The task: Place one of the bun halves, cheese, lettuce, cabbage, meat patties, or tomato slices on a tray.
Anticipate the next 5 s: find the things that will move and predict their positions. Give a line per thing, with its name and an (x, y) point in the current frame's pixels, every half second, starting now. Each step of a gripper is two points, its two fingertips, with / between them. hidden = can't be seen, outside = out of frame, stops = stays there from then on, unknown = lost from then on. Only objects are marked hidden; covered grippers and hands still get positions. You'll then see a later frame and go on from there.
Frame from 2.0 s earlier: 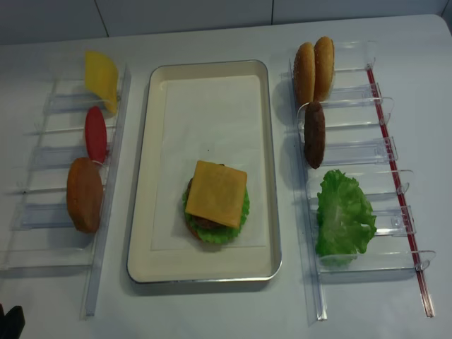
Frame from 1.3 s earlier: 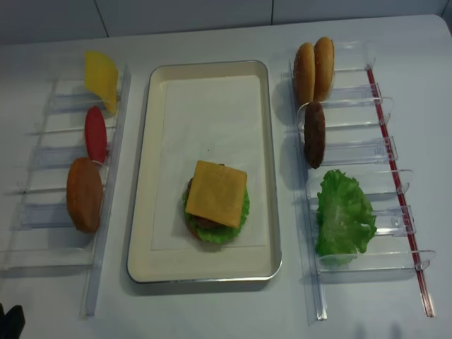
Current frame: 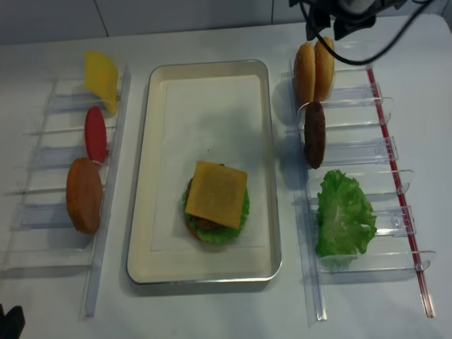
sesame bun top: (304, 74) (304, 74) (304, 75) (303, 71) (293, 37) (268, 34) (229, 83) (212, 134) (217, 160) (216, 178) (206, 180)
right gripper: (309, 40)/(337, 39) (297, 53)/(321, 52) (298, 60)/(318, 59) (299, 66)/(316, 66) outside outside (229, 62)/(245, 67) (218, 115)/(230, 124) (224, 143)/(233, 153) (220, 160)/(229, 170) (210, 162)/(219, 171)

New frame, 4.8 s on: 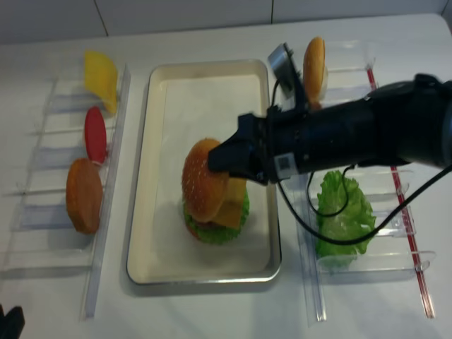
sesame bun top: (206, 179) (206, 180) (208, 181) (209, 182) (210, 186) (212, 187) stops
right gripper: (210, 162)/(219, 171) (211, 162)/(219, 171) (212, 163)/(220, 172) (213, 164)/(222, 173) (219, 169)/(226, 176) (220, 169)/(227, 177) (222, 167)/(230, 176) (231, 160)/(238, 166) (273, 154)/(279, 167) (319, 144)/(333, 167) outside

